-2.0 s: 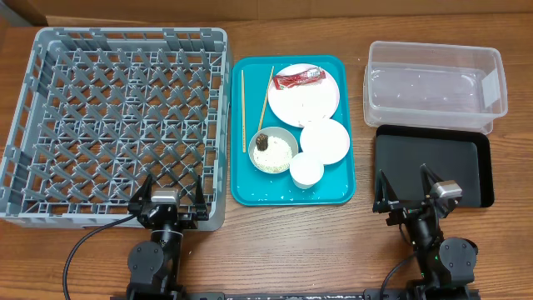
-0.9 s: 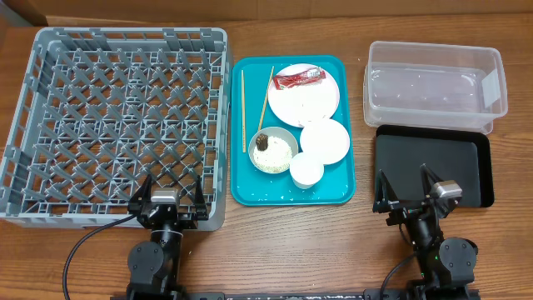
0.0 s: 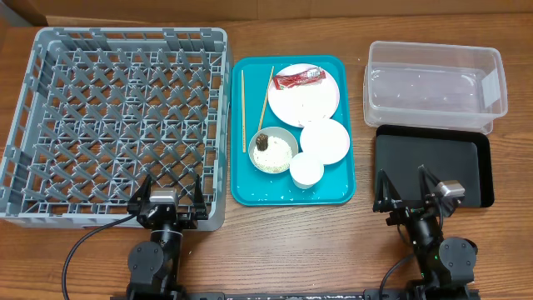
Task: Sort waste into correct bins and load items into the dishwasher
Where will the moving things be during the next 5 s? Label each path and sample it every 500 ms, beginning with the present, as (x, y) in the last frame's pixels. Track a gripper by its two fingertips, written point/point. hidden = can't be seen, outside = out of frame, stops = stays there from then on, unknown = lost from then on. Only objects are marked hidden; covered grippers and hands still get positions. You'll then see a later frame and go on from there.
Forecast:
white crumpled napkin: (311, 107) (311, 107) (311, 107) (311, 107) (311, 107) (311, 107) (311, 107) (311, 107) (311, 107) (312, 102) (331, 75)
robot's left gripper: (151, 176)/(196, 176) (143, 175)/(190, 174) (153, 158)/(200, 159) (163, 159)/(208, 160) (155, 157)/(201, 155) (135, 161)/(180, 149) stops
robot's right gripper: (381, 171)/(419, 167) (384, 160)/(421, 162) (375, 134)/(417, 143) (364, 114)/(404, 119) (353, 88)/(394, 90) (317, 73)/(356, 68) (306, 83)/(338, 81) (303, 87)/(332, 87) (305, 95)/(328, 96) (317, 100)/(319, 100) (353, 45)/(354, 45)

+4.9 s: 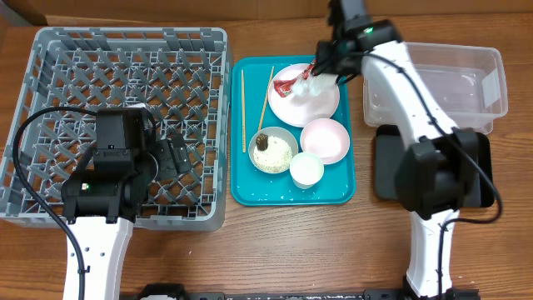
white crumpled napkin: (315, 84) (377, 50) (404, 72) (416, 85) stops
red wrapper: (297, 78) (297, 78) (297, 77) (297, 77) (297, 77) (297, 77) (297, 79) (298, 86) (339, 57) (408, 62) (419, 84)
robot's right gripper: (332, 62)/(332, 62) (415, 33)/(415, 33) (443, 42)/(468, 54) (396, 34)/(426, 49) (312, 45)/(342, 54) (292, 58)/(315, 70) (294, 69)/(311, 79) (303, 78)/(307, 80) (340, 56)/(341, 56) (453, 50)/(454, 50) (433, 62)/(456, 82)

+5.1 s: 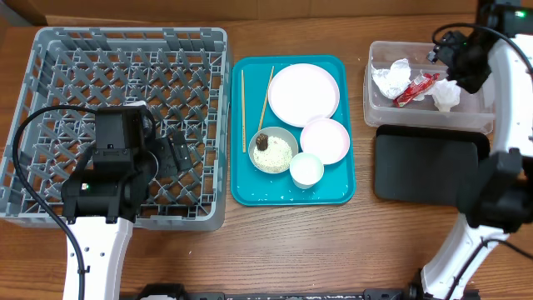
robot's right gripper: (433, 62)/(459, 82) (445, 86)/(479, 105) (439, 126)/(478, 145) (362, 157)/(400, 163) (308, 145)/(344, 142) (292, 147)/(324, 142) (260, 170)/(287, 158) (246, 165)/(267, 156) (243, 163)/(261, 155) (242, 170)/(259, 162) (242, 171)/(257, 164)

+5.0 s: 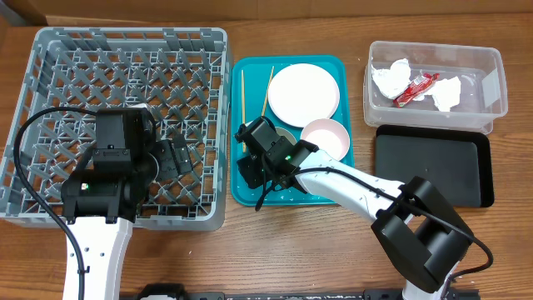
grey bowl: (273, 150) (273, 152) (273, 153) hidden hidden (343, 110) (382, 117) (400, 138) (410, 145) (419, 141) (421, 133)
white rice: (272, 155) (272, 156) hidden hidden hidden (345, 115) (385, 122) (406, 139) (416, 155) (423, 167) (424, 169)
brown food scrap: hidden hidden hidden hidden hidden hidden (399, 120) (408, 137) hidden hidden (443, 156)
robot's right gripper: (242, 171)/(257, 164) (247, 174)/(259, 168) (254, 171)/(257, 169) (258, 165)/(258, 165) (257, 145)/(257, 145) (304, 109)/(304, 109) (365, 110)/(365, 110) (388, 127)/(388, 127) (407, 130)/(407, 130) (427, 122)/(427, 122) (433, 114)/(433, 114)

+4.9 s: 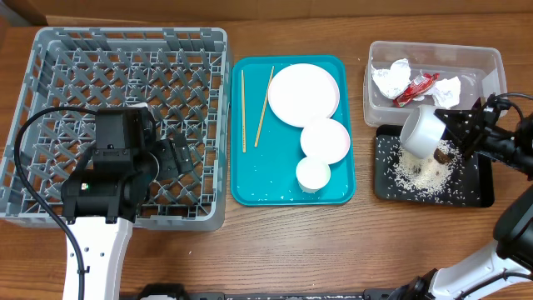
grey bowl: (422, 132) (417, 138) (417, 139) (418, 140) (409, 138) (383, 130) (357, 122) (327, 130) (296, 140) (272, 149) (272, 150)
robot's right gripper: (433, 114)/(433, 114) (429, 120)/(429, 120) (427, 123)/(427, 123) (432, 122)/(432, 122) (427, 132)/(427, 132) (400, 123)/(400, 123) (345, 117)/(346, 117) (267, 141)/(267, 141) (255, 149)/(255, 149) (255, 163)/(265, 158) (289, 115)/(306, 112)

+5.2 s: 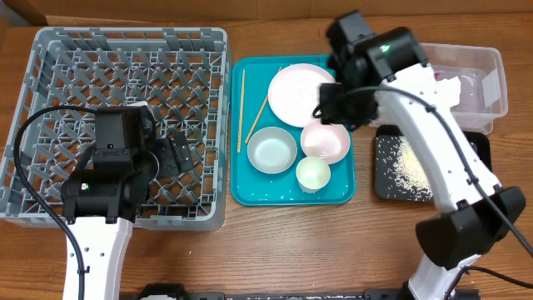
white cup: (313, 174) (313, 174) (313, 174) (312, 174) (319, 174) (314, 138) (309, 79) (294, 76) (278, 89) (274, 92) (272, 94)
robot's left gripper: (139, 158)/(184, 146) (139, 158)/(184, 146) (139, 158)/(184, 146) (139, 157)/(184, 146) (138, 157)/(184, 146) (140, 157)/(185, 145) (195, 124)/(229, 119) (243, 82)/(257, 101) (270, 77)/(278, 109) (278, 87)/(280, 110) (276, 86)/(279, 106)
robot's right gripper: (325, 123)/(344, 123) (335, 160)/(353, 161) (333, 174)/(350, 175) (331, 166)/(350, 167) (330, 174)/(337, 175) (326, 155)/(326, 155) (324, 84)/(324, 84) (309, 82)/(309, 82) (290, 96)/(290, 96) (283, 101)/(283, 101) (282, 100)/(284, 101)

